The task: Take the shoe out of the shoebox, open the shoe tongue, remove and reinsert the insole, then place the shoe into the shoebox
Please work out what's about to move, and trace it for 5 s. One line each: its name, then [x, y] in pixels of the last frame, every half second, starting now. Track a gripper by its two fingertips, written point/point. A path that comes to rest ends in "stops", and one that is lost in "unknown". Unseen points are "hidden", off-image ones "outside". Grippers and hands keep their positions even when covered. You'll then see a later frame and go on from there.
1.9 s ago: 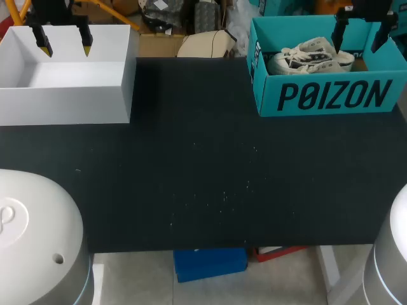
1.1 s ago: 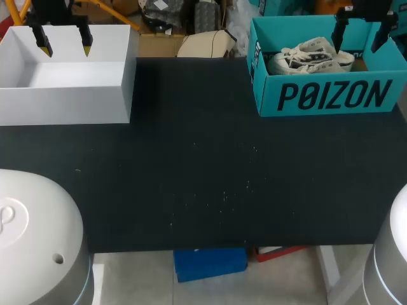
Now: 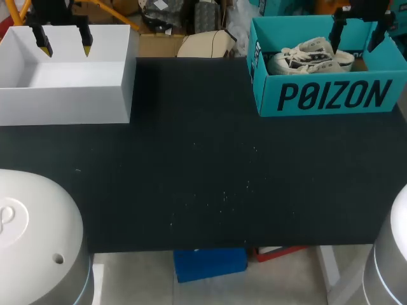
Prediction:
black and white canvas sneaker: [324, 79] [324, 79] [324, 79] [324, 79] [324, 79] [324, 79] [324, 79] [325, 79] [333, 64] [330, 43] [276, 54]
robot's right gripper: [335, 52]/[367, 51] [337, 59]/[361, 48] [337, 60]/[347, 42] [333, 50]/[330, 37] [334, 58]/[331, 49] [330, 68]/[328, 62] [324, 78]/[322, 72] [322, 79]/[322, 78] [333, 57]/[333, 57] [329, 31]/[329, 30] [276, 43]/[276, 43]

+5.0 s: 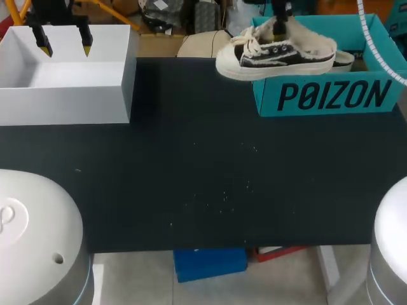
black and white canvas sneaker: [276, 54] [238, 112] [214, 150] [209, 161] [206, 168] stops
white and blue insole: hidden hidden [216, 155] [211, 166] [209, 172] stops
robot's right gripper: [276, 43]/[276, 43] [232, 103]/[232, 102] [213, 150]/[213, 149] [206, 158]/[206, 150] [204, 153]/[204, 128] [224, 143]/[218, 118] [229, 143]/[223, 118] [229, 144]/[223, 118] [229, 149]/[224, 122] [238, 166]/[236, 140] [242, 174]/[242, 150]

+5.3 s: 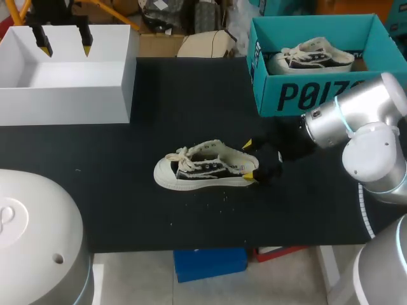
robot's left gripper: [52, 54]/[85, 54] [52, 54]/[85, 54] [52, 54]/[85, 54] [51, 53]/[85, 53] [81, 60]/[117, 60] [97, 75]/[133, 75] [105, 82]/[141, 84] [147, 111]/[182, 114] [179, 129]/[212, 132] [200, 141]/[233, 146] [201, 138]/[233, 145]
robot's right gripper: [243, 178]/[243, 154] [240, 182]/[240, 158] [237, 185]/[236, 161] stops

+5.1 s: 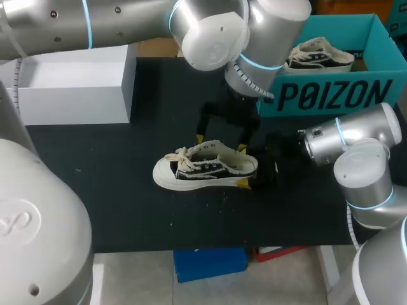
robot's left gripper: [201, 140]/[233, 147] [199, 151]/[230, 159] [191, 154]/[220, 164] [203, 156]/[211, 159] [208, 152]/[209, 152] [200, 146]/[200, 146] [181, 149]/[182, 149] [164, 158]/[166, 159] [140, 163]/[165, 165] [132, 168]/[163, 170] [170, 145]/[191, 153]

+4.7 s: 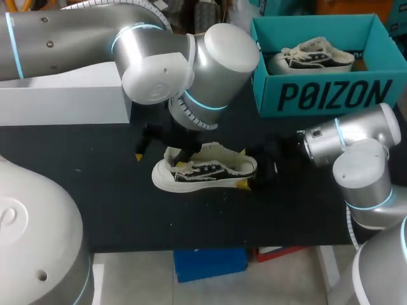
robot's left gripper: [142, 158]/[174, 163] [191, 141]/[202, 147] [214, 137]/[214, 137] [212, 139]/[212, 139] [203, 140]/[203, 140] [212, 147]/[212, 147] [218, 155]/[218, 155] [216, 158]/[216, 158] [214, 167]/[214, 167] [215, 178]/[215, 178] [218, 182]/[218, 182]

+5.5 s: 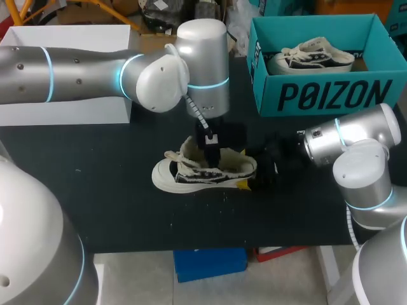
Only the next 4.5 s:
white and blue insole: [206, 173] hidden hidden hidden hidden hidden [208, 170] [209, 167] [211, 165] [214, 168]
robot's left gripper: [217, 179]/[217, 184] [213, 178]/[214, 185] [208, 177]/[210, 185] [205, 172]/[207, 182] [205, 173]/[206, 178] [208, 178]/[208, 178] [209, 171]/[209, 171] [211, 165]/[211, 165] [212, 163]/[212, 163] [217, 163]/[215, 175]

